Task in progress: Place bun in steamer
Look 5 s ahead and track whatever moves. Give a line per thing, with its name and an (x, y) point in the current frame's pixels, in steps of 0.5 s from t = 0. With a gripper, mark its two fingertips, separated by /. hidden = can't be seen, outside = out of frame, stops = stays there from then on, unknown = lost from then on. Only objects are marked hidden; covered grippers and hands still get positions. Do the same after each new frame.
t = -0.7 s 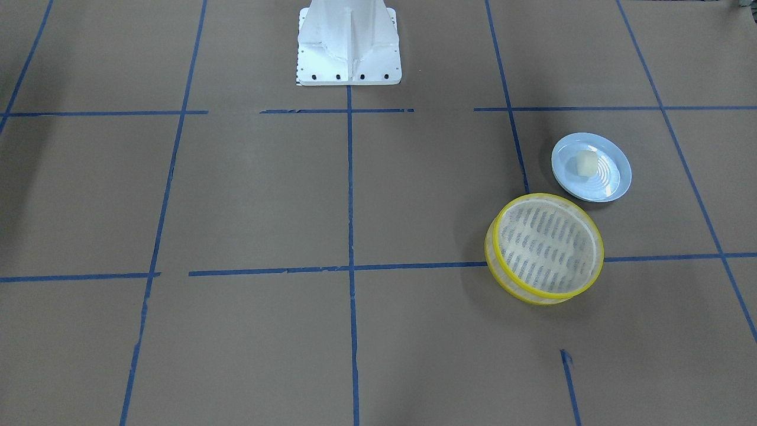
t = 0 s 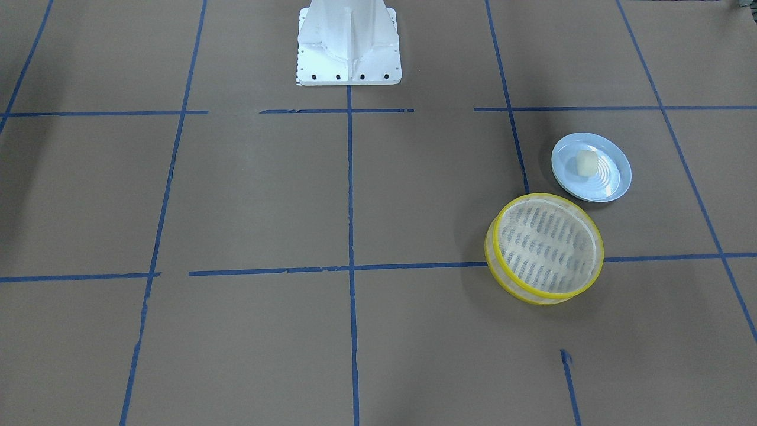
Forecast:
white bun: (585, 163) (585, 163) (585, 163) (585, 163) (585, 163) (585, 163) (585, 163) (585, 163) (583, 168) (581, 174) (578, 180)
robot's left gripper: outside outside/(717, 166) (662, 178)/(621, 176) (618, 172)/(581, 172) (601, 171)/(567, 170) (597, 167)/(565, 166) (598, 165)/(569, 164) (592, 165)/(572, 164) (588, 164)/(573, 164) (579, 163)/(567, 162) (578, 179)/(565, 178)

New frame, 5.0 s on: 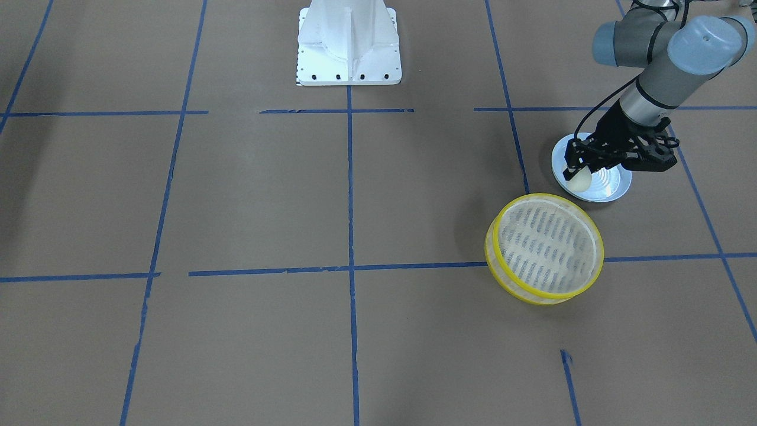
white bun: (578, 180) (569, 207) (551, 233) (544, 239) stops
robot's left gripper: (578, 179)/(565, 178) (564, 220)/(550, 221) (551, 237)/(537, 239) (547, 237)/(534, 239) (548, 237)/(533, 239) (571, 238)/(540, 243) (694, 232)/(648, 233) outside outside outside outside

